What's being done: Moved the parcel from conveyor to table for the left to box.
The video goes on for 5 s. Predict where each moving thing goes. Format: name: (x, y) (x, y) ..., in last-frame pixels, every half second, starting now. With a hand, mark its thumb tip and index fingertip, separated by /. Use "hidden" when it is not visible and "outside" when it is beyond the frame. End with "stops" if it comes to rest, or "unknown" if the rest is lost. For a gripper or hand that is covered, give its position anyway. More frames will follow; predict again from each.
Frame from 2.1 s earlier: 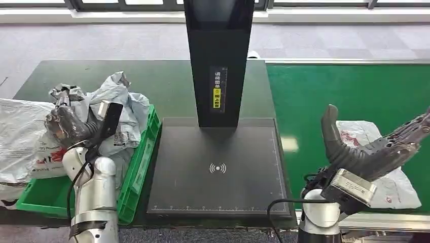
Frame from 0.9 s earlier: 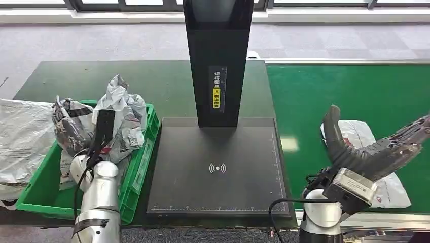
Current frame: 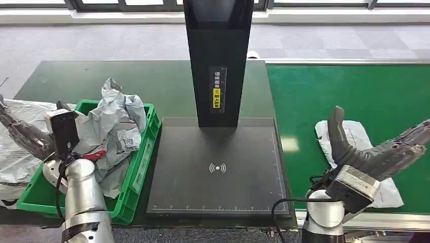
white plastic parcel with red print: (357, 164) (354, 164) (351, 164) (347, 164) (344, 164) (341, 164) (337, 165) (335, 166) (337, 122) (289, 110) (264, 113)
left robot hand: (60, 102)/(0, 96) (36, 112)/(0, 138) (100, 117)/(81, 89) (120, 130)/(105, 92) (128, 136)/(112, 100) (134, 136)/(115, 103) (138, 138)/(119, 106) (140, 139)/(121, 108) stops
right robot hand: (339, 107)/(429, 121) (344, 113)/(427, 113) (361, 149)/(419, 128) (355, 164)/(406, 144) (334, 164)/(351, 155) (330, 166)/(345, 158) (328, 171)/(338, 168) (329, 172)/(339, 167) (329, 140)/(343, 132) (284, 127)/(295, 113) (261, 127)/(268, 112)

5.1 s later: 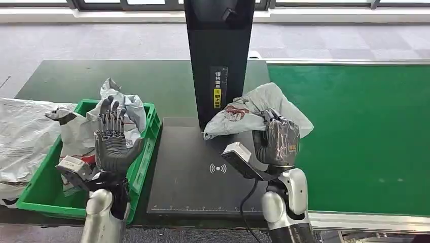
white plastic parcel with red print: (261, 113) (227, 128) (207, 139) (207, 142) (207, 143) (210, 149) (212, 154) stops
left robot hand: (141, 139)/(124, 109) (144, 140)/(125, 111) (144, 140)/(126, 112) (144, 139)/(125, 111) (144, 139)/(125, 111) (144, 139)/(125, 111) (143, 139)/(125, 110) (162, 141)/(144, 110) (195, 146)/(178, 109) (227, 151)/(212, 108) (233, 157)/(223, 115)
right robot hand: (258, 128)/(265, 112) (232, 136)/(241, 119) (222, 143)/(226, 128) (229, 147)/(241, 115) (233, 149)/(250, 108) (234, 143)/(261, 104) (263, 137)/(302, 98) (281, 133)/(330, 97) (281, 128)/(339, 98) (281, 123)/(348, 98) (279, 122)/(348, 98)

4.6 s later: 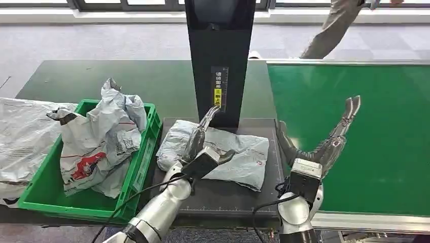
white plastic parcel with red print: (212, 154) (212, 154) (212, 154) (210, 157) (208, 160) (206, 163) (203, 163) (201, 163) (201, 162) (201, 162) (198, 152)
left robot hand: (233, 152)/(218, 107) (233, 158)/(224, 117) (234, 163)/(230, 128) (232, 166)/(230, 138) (229, 168)/(230, 148) (227, 171)/(230, 158) (224, 171)/(228, 157) (221, 171)/(225, 155) (220, 171)/(224, 155) (220, 171)/(224, 155) (209, 156)/(217, 143)

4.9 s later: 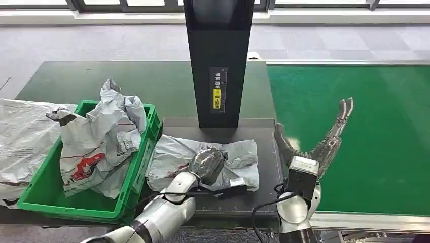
white plastic parcel with red print: (202, 164) (184, 106) (169, 90) (117, 93) (41, 108) (40, 109) (67, 116) (94, 123) (110, 128) (110, 129) (106, 133)
left robot hand: (218, 169)/(226, 155) (172, 104)/(178, 96) (152, 90)/(156, 84) (98, 93)/(101, 88) (18, 112)/(11, 106) (15, 111)/(8, 105) (47, 109)/(19, 95) (79, 107)/(30, 85) (98, 106)/(37, 80) (97, 107)/(37, 82) (77, 117)/(28, 92)
right robot hand: (278, 124)/(343, 101) (291, 124)/(360, 103) (294, 124)/(363, 104) (294, 124)/(364, 104) (297, 125)/(368, 105) (300, 124)/(372, 105) (299, 124)/(372, 104) (299, 125)/(371, 104) (298, 125)/(371, 104) (299, 125)/(371, 104) (304, 125)/(377, 104)

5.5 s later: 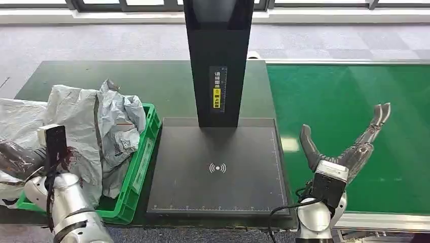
white plastic parcel with red print: (76, 142) (67, 146) (68, 146) (87, 143) (110, 140) (107, 140) (89, 144) (84, 144) (89, 145) (86, 148) (82, 151)
left robot hand: (44, 134)/(0, 138) (30, 144)/(0, 154) (30, 143)/(0, 152) (56, 140)/(23, 138) (89, 141)/(53, 124) (87, 139)/(45, 118) (74, 124)/(21, 88) (66, 124)/(14, 93) (85, 127)/(43, 96) (85, 133)/(52, 101) (78, 141)/(54, 107)
right robot hand: (306, 126)/(378, 105) (304, 126)/(376, 105) (305, 126)/(377, 106) (308, 129)/(381, 111) (313, 133)/(388, 117) (313, 137)/(386, 122) (298, 138)/(361, 117) (290, 139)/(350, 116) (288, 141)/(346, 119) (293, 149)/(350, 131) (298, 159)/(355, 145)

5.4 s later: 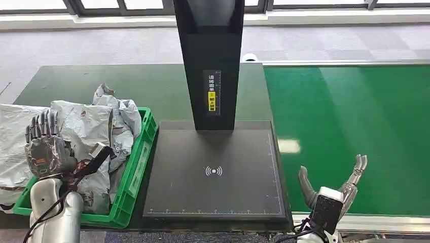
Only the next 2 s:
white plastic parcel with red print: (78, 153) (54, 152) (53, 154) (59, 155) (59, 155)
left robot hand: (73, 146)/(56, 111) (28, 152)/(16, 133) (31, 156)/(19, 130) (48, 162)/(38, 126) (50, 170)/(44, 133)

